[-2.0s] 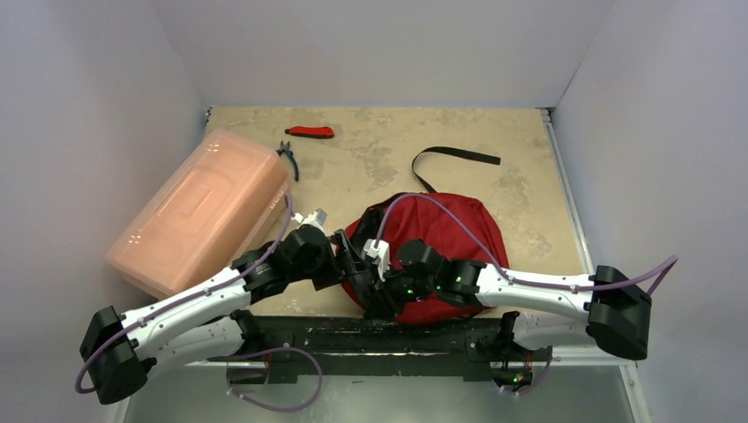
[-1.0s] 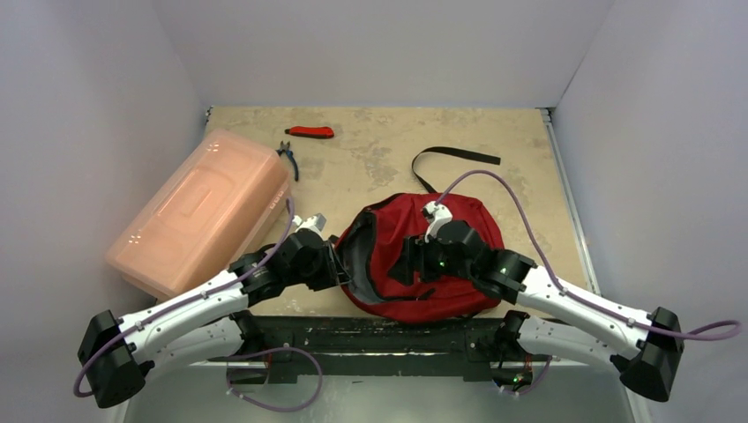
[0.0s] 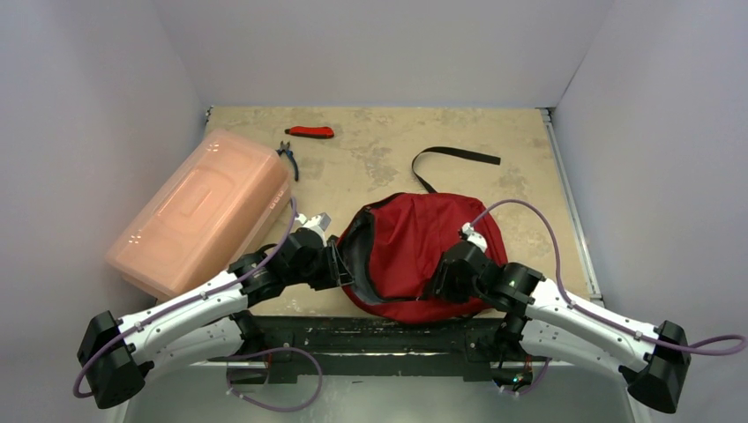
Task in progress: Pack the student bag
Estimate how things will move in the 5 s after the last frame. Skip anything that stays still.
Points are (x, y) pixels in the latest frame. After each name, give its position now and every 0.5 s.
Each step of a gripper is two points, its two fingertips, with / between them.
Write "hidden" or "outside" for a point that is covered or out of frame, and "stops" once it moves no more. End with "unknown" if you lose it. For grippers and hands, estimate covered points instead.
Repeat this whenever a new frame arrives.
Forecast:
robot's left gripper: (349, 280)/(353, 280) (347, 281)/(353, 279) (333, 272)/(347, 278) (381, 288)/(393, 300) (392, 283)/(404, 294) (402, 284)/(409, 291) (407, 288)/(407, 288) (399, 292)/(399, 292) (366, 283)/(366, 283) (333, 250)/(333, 250) (352, 263)/(352, 263)
robot's right gripper: (424, 289)/(433, 292) (421, 289)/(422, 289) (406, 285)/(406, 285) (398, 287)/(398, 287) (398, 285)/(398, 285) (398, 283)/(398, 283) (398, 280)/(407, 283) (424, 289)/(439, 298) (432, 282)/(444, 296) (439, 274)/(451, 292) (373, 277)/(393, 263)

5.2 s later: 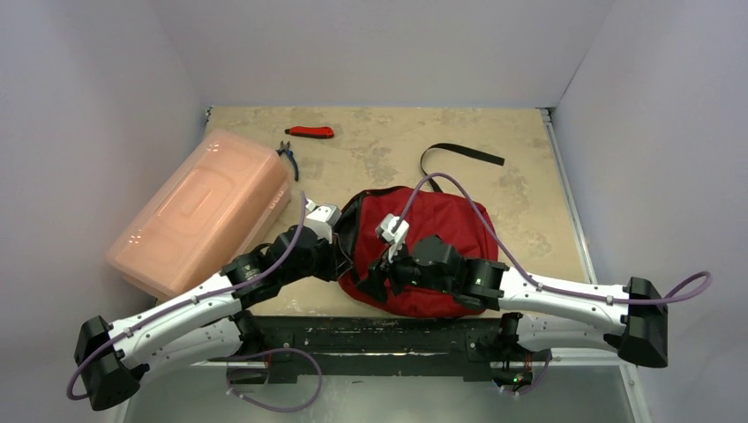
red backpack: (416, 251) (416, 251) (416, 251) (414, 257) (411, 265) stops
robot's left gripper: (352, 264)/(352, 264) (348, 265)/(348, 265) (343, 265)/(343, 265) (334, 223)/(334, 223) (349, 218)/(349, 218) (349, 222)/(349, 222) (349, 225)/(349, 225) (348, 228)/(348, 228) (339, 223)/(346, 226) (305, 241)/(327, 244) (326, 266)/(338, 264)
robot's right gripper: (356, 286)/(371, 266) (350, 295)/(357, 274) (352, 285)/(352, 284) (356, 311)/(356, 311) (360, 321)/(370, 294) (355, 261)/(373, 232) (342, 236)/(349, 206) (337, 245)/(339, 225) (337, 237)/(337, 237) (337, 230)/(340, 223) (343, 238)/(350, 227)

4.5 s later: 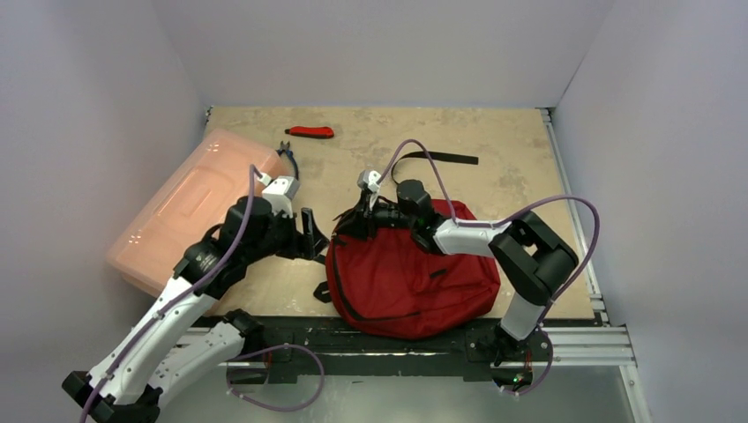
red backpack: (411, 269) (411, 269) (411, 269) (411, 269) (411, 269) (411, 269) (411, 269) (411, 268) (409, 267) (405, 263) (400, 257)
robot's left gripper: (306, 237)/(327, 241) (325, 267)/(338, 265) (333, 266)/(337, 266) (334, 266)/(335, 266) (334, 267)/(335, 267) (336, 264)/(336, 264) (333, 267)/(334, 267) (329, 266)/(329, 266) (327, 261)/(327, 261) (322, 248)/(322, 248) (313, 232)/(317, 232)
robot's right gripper: (337, 230)/(339, 223) (343, 236)/(350, 225) (333, 235)/(346, 227) (333, 242)/(344, 235) (327, 253)/(335, 247) (331, 241)/(331, 241) (338, 225)/(338, 225) (353, 200)/(353, 200) (373, 190)/(373, 190) (383, 175)/(401, 169) (416, 193)/(446, 186)

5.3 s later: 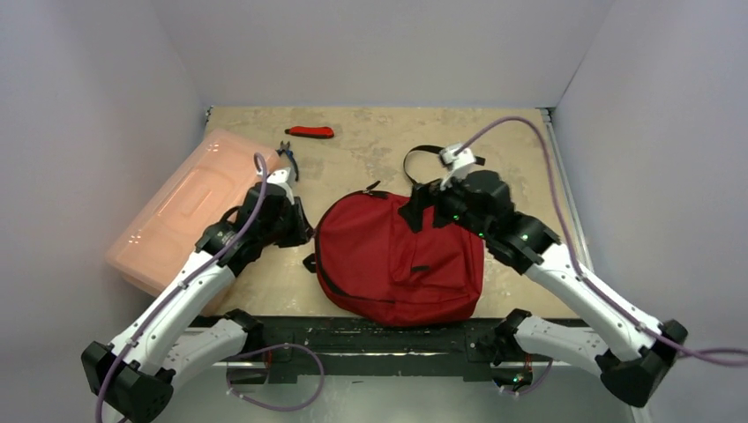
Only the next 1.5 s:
robot's left gripper: (308, 233)/(313, 232) (257, 223)/(280, 220) (107, 227)/(142, 235) (95, 226)/(136, 231)
robot's right gripper: (399, 209)/(430, 196) (359, 242)/(390, 227) (472, 156)/(510, 153) (524, 146)/(562, 150)

